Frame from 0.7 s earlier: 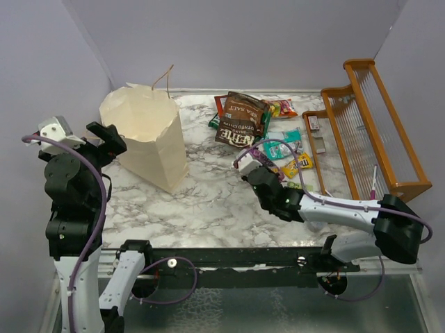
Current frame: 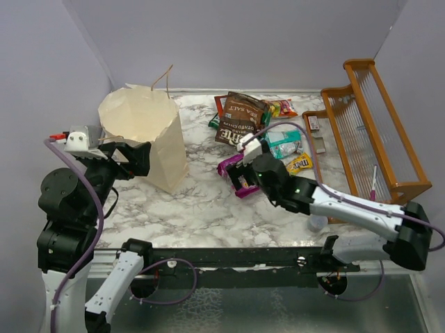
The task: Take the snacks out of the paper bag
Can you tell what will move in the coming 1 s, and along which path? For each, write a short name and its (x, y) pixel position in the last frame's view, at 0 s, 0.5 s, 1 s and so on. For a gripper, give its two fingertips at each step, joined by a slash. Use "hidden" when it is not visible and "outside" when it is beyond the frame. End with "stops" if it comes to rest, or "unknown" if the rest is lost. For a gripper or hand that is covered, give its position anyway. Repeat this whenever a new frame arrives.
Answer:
robot's left gripper: (117, 140)/(148, 140) (109, 139)/(142, 144) (95, 141)/(130, 145)
robot's right gripper: (231, 170)/(253, 156) (244, 153)/(269, 139) (313, 130)/(337, 116)

